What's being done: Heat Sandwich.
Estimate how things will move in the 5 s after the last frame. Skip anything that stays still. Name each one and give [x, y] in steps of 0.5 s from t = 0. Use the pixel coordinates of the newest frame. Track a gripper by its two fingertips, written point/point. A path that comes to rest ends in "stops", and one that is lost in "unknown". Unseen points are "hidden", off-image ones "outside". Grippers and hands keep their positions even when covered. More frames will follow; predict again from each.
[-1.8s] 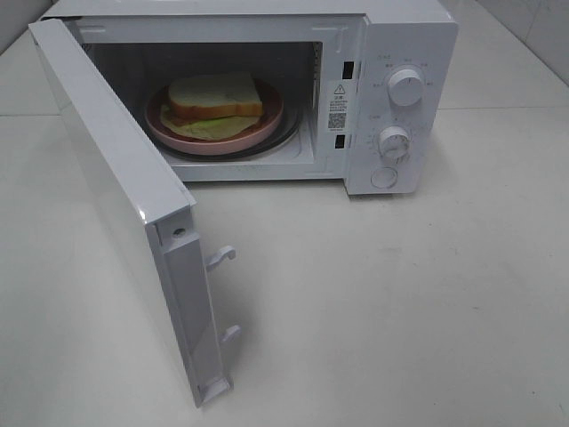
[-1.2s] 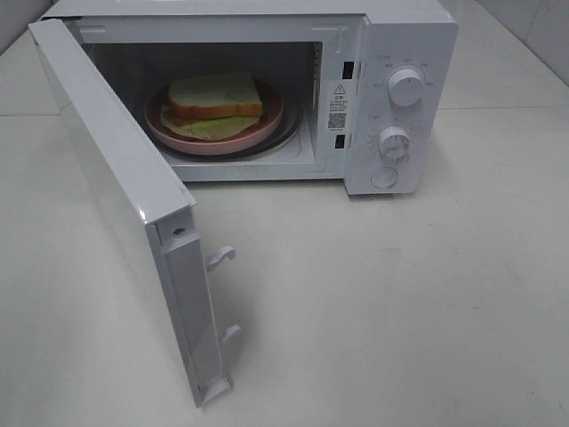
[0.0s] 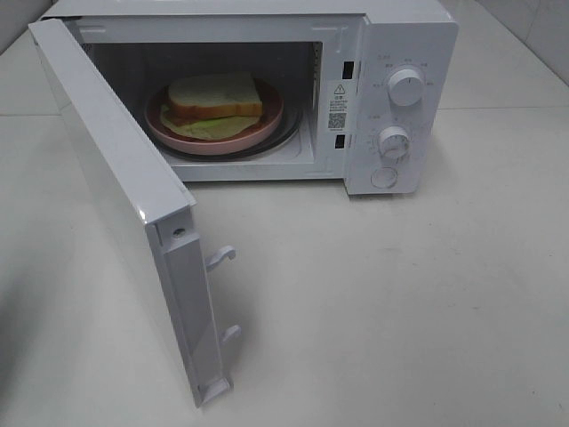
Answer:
white microwave door: [127, 192] [127, 192] [127, 192] [144, 180] [185, 150] [211, 121] [212, 118] [212, 116] [212, 112] stops
left gripper: outside outside outside [80, 140]/[29, 138] [134, 121]/[79, 117] [192, 105]/[132, 100] [243, 93]/[184, 89] [291, 90]/[234, 83] [324, 92]/[267, 81] [337, 93]/[281, 81] [331, 91]/[274, 78]

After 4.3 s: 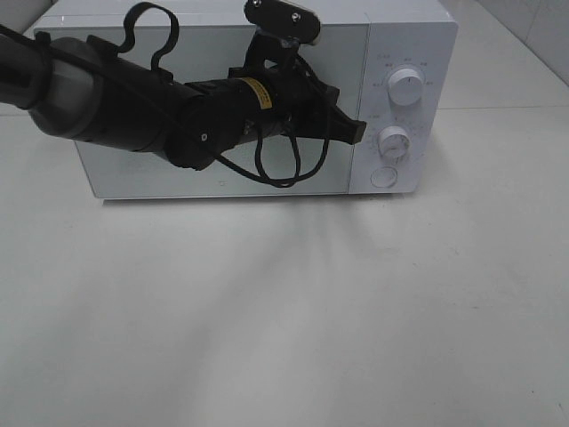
left gripper: [337, 93]/[281, 81] [338, 93]/[282, 81] [322, 86]/[263, 75] [294, 117]/[227, 99] [271, 169]/[191, 139] [197, 218]/[111, 165] [82, 166]/[4, 118] outside outside outside outside

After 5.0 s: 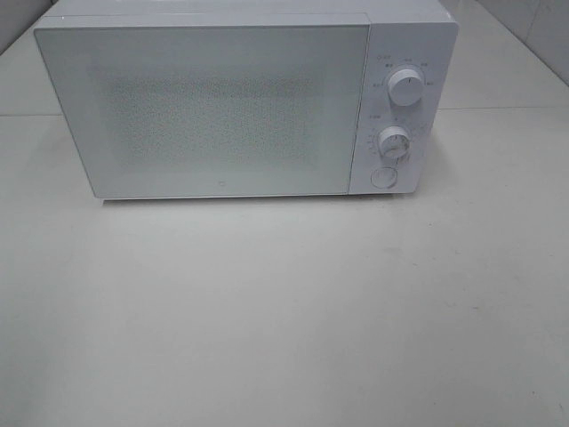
right gripper: outside outside outside outside outside outside outside outside [515, 90]/[567, 90] [485, 137]/[559, 141] [444, 173]/[522, 173]

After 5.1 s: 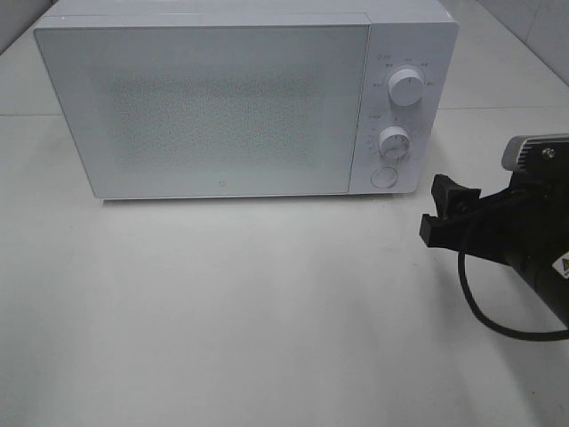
right gripper: [437, 180]/[516, 181] [428, 200]/[507, 200] [430, 178]/[508, 179] [429, 157]/[504, 158] [386, 158]/[449, 157] [376, 135]/[433, 135] [364, 141]/[420, 141] [377, 139]/[406, 140] [377, 139]/[406, 140] [379, 135]/[406, 144] [385, 130]/[403, 150]

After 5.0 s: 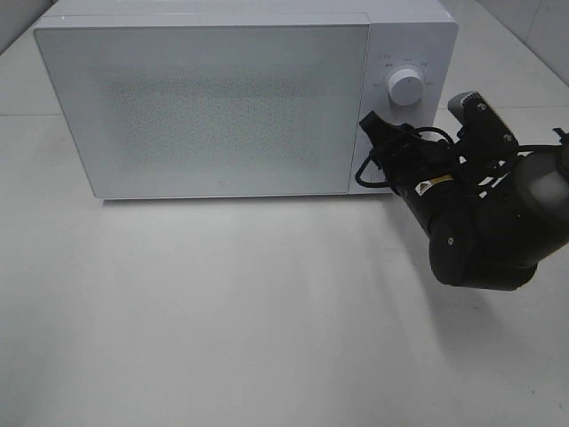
right gripper: [385, 130]/[403, 150] [392, 127]/[396, 154] [396, 126]/[391, 155] [400, 126]/[388, 154] [398, 126]/[389, 155] [393, 125]/[381, 180] [396, 122]/[387, 182] [398, 120]/[392, 183] [392, 149]/[408, 212] [393, 184]/[446, 222] [445, 228]/[512, 216]

